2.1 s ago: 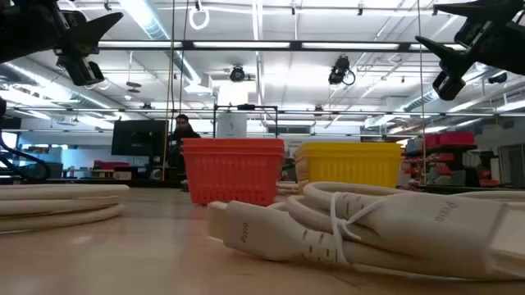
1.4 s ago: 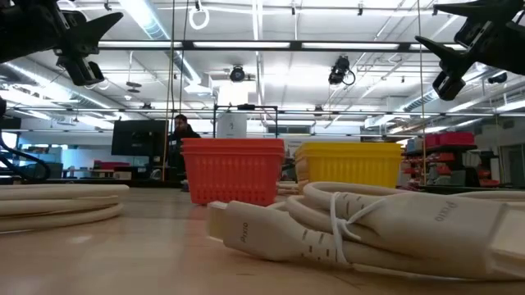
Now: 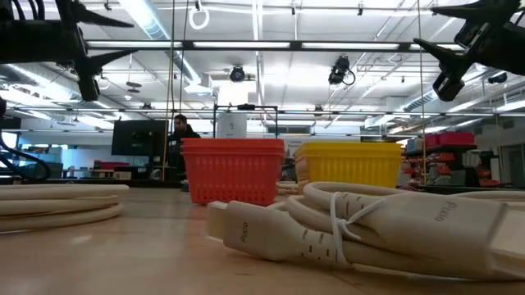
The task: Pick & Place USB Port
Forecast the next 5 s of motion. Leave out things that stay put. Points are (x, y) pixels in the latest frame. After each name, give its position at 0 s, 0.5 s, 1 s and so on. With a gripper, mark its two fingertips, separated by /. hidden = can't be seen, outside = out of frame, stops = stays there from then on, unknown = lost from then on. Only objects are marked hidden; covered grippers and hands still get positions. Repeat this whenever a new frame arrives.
red coiled cable: (402, 188) (402, 188) (402, 188) (402, 188) (402, 188) (402, 188) (402, 188) (402, 188) (394, 177) (355, 123) (317, 65)
robot's left gripper: (140, 53)/(136, 31) (139, 63)/(138, 43) (139, 62)/(138, 41) (139, 67)/(138, 48) (139, 67)/(139, 48) (139, 69)/(140, 50) (140, 69)/(140, 50) (140, 70)/(140, 51) (140, 71)/(140, 52) (142, 68)/(141, 48) outside
robot's right gripper: (428, 14)/(412, 42) (408, 41)/(405, 62) (411, 47)/(411, 67) outside outside (376, 100)/(382, 106) (379, 166)/(388, 170) (395, 181)/(407, 183) (390, 196)/(401, 197) (371, 178)/(372, 178) (306, 65)/(307, 66)

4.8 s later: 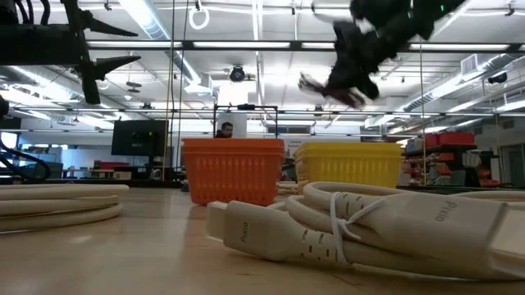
red coiled cable: (331, 90) (302, 39) (294, 12) (295, 7) (295, 7) (296, 3) (298, 0) (299, 0) (287, 26) (259, 76) (240, 106)
robot's left gripper: (142, 54)/(139, 34) outside (254, 5)/outside outside outside outside outside outside (283, 6)/(283, 5) (265, 59)/(265, 58) (245, 97)/(246, 96)
robot's right gripper: (320, 90)/(321, 90) (290, 45)/(291, 46) (280, 3)/(280, 5) outside/(279, 1) outside/(279, 1) outside outside (293, 10)/(292, 22) (310, 51)/(312, 65) (325, 88)/(329, 94) (318, 82)/(322, 88)

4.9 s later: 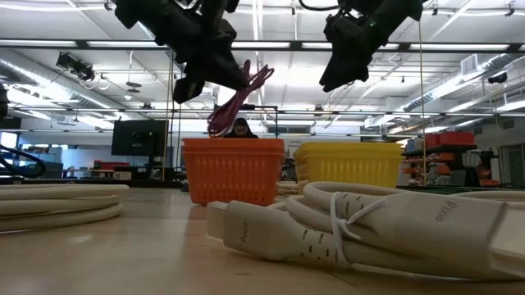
red coiled cable: (240, 99) (244, 133) hidden hidden hidden hidden hidden hidden hidden hidden hidden
robot's left gripper: (247, 89)/(247, 88) (248, 128)/(248, 127) (244, 132)/(252, 120) (266, 116)/(275, 98) (266, 111)/(274, 93) (268, 108)/(276, 90) stops
robot's right gripper: (320, 84)/(324, 90) (318, 81)/(321, 88) (318, 81)/(321, 88) (353, 123)/(357, 126) (397, 160)/(403, 162) (419, 178)/(424, 178) (421, 177)/(427, 178) (417, 183)/(424, 182) (419, 190)/(427, 187) (437, 194)/(440, 191) (434, 193)/(434, 193)

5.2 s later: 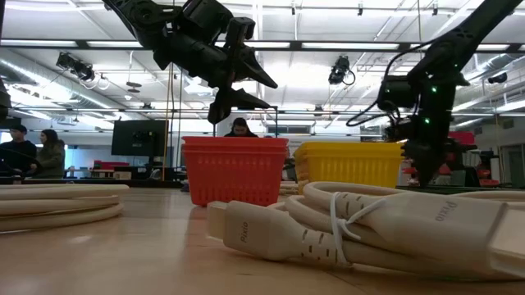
green coiled cable: (437, 190) (437, 190) (437, 190) (437, 190) (437, 190) (433, 190) (433, 190) (433, 190) (414, 174) (369, 116) (318, 28)
robot's left gripper: (269, 105)/(276, 86) (269, 104)/(276, 84) (269, 103)/(275, 84) (269, 103)/(275, 84) (269, 102)/(275, 82) (269, 102)/(275, 83) (269, 102)/(274, 82) (269, 102)/(275, 82) (269, 103)/(275, 83) (273, 99)/(278, 81) (284, 51)/(284, 32)
robot's right gripper: (422, 185)/(422, 185) (429, 184)/(439, 181) (433, 189)/(443, 185) (433, 193)/(443, 189) (435, 203)/(446, 200) (424, 194)/(425, 194) (416, 198)/(420, 199) (430, 200)/(431, 200) (423, 186)/(423, 186) (356, 121)/(356, 121) (319, 31)/(319, 31)

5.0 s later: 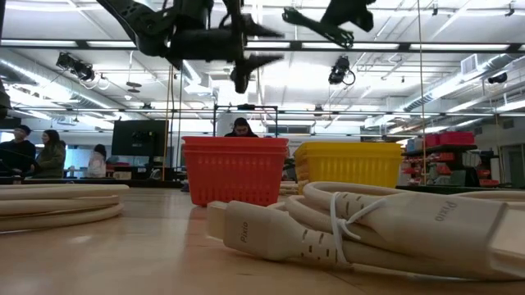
green coiled cable: (318, 28) (308, 13) (301, 7) (296, 2) (290, 17) (265, 58) (241, 93) (235, 114) hidden hidden hidden
robot's left gripper: (284, 51)/(284, 32) (292, 10)/outside outside outside (290, 13)/(289, 9) (283, 44)/(284, 39) (262, 79)/(264, 75) (254, 113)/(256, 109) (258, 116)/(266, 101) (249, 130)/(260, 118) (193, 163)/(208, 156)
robot's right gripper: (319, 31)/(319, 31) outside outside outside outside (332, 17)/(337, 25) stops

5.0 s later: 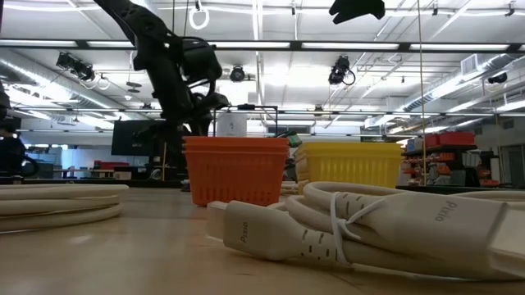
robot's left gripper: (193, 163)/(208, 156) (186, 164)/(202, 158) (192, 192)/(208, 186) (213, 185)/(227, 177) (213, 186)/(224, 180) (238, 162)/(245, 152) (212, 161)/(209, 162) (209, 172)/(205, 174) (222, 183)/(216, 187) (230, 180)/(225, 184) (223, 196)/(220, 198)

